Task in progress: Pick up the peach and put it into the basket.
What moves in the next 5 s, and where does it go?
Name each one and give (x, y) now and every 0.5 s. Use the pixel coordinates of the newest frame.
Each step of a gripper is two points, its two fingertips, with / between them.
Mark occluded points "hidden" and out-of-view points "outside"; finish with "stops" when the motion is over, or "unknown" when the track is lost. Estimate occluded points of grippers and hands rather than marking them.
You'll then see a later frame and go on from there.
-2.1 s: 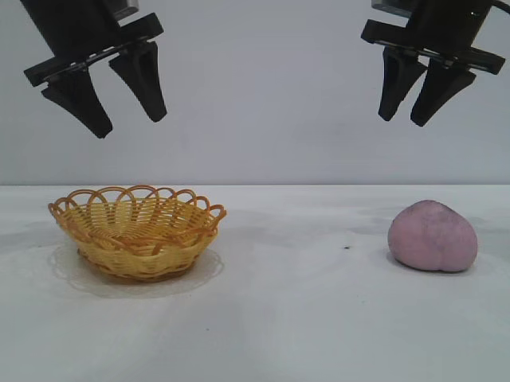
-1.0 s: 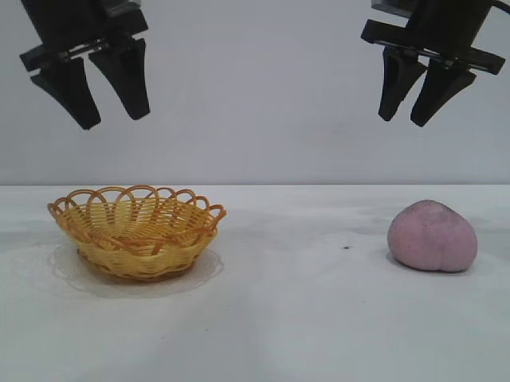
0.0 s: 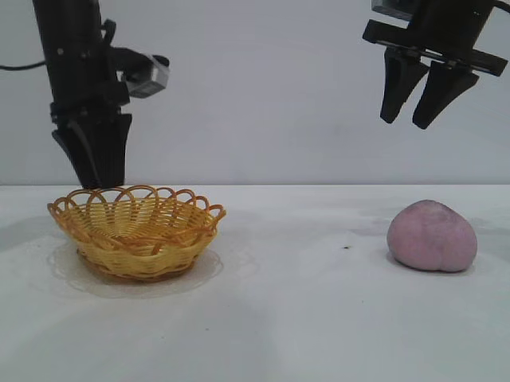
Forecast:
yellow wicker basket: (137, 233) (148, 230) (169, 205) (212, 139) (238, 183) (247, 215) (247, 232) stops
left gripper: (94, 189)/(115, 185) (104, 202)/(117, 199) (116, 189)/(124, 186) (129, 131)/(139, 126) (147, 184)/(158, 178) (144, 219)/(185, 195) (121, 224)/(198, 183) (65, 145)/(121, 133) (0, 151)/(22, 146) outside outside

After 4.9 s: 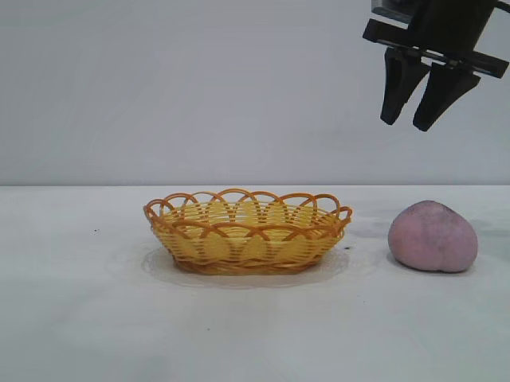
pink peach: (432, 237) (432, 237) (432, 237) (432, 237) (432, 237) (432, 237) (432, 237) (427, 217) (417, 178) (407, 139) (355, 152)
right gripper: (387, 122)/(420, 128) (388, 123)/(421, 129) (389, 122)/(422, 128) (394, 101)/(428, 108) (414, 93)/(449, 102) (418, 106)/(456, 112) (416, 144)/(457, 148) (413, 156)/(450, 157) (407, 137)/(436, 135) (402, 118)/(422, 113) (352, 137)/(369, 132)

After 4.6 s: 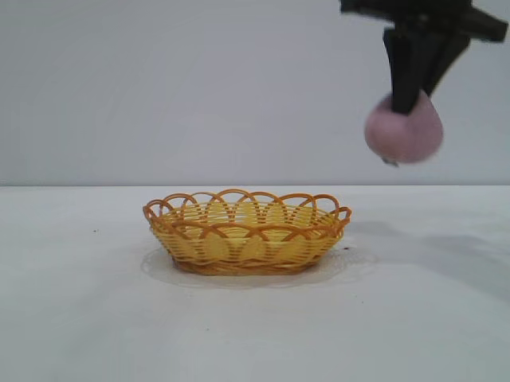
pink peach: (404, 128) (336, 162) (268, 195) (245, 216) (243, 221) stops
right gripper: (401, 112)/(418, 107) (333, 147)/(350, 142) (266, 182)/(282, 177) (235, 190)/(279, 186) (301, 170)/(353, 166) (411, 150)/(453, 148) (493, 115)/(508, 116) (508, 76)/(508, 78) outside outside outside

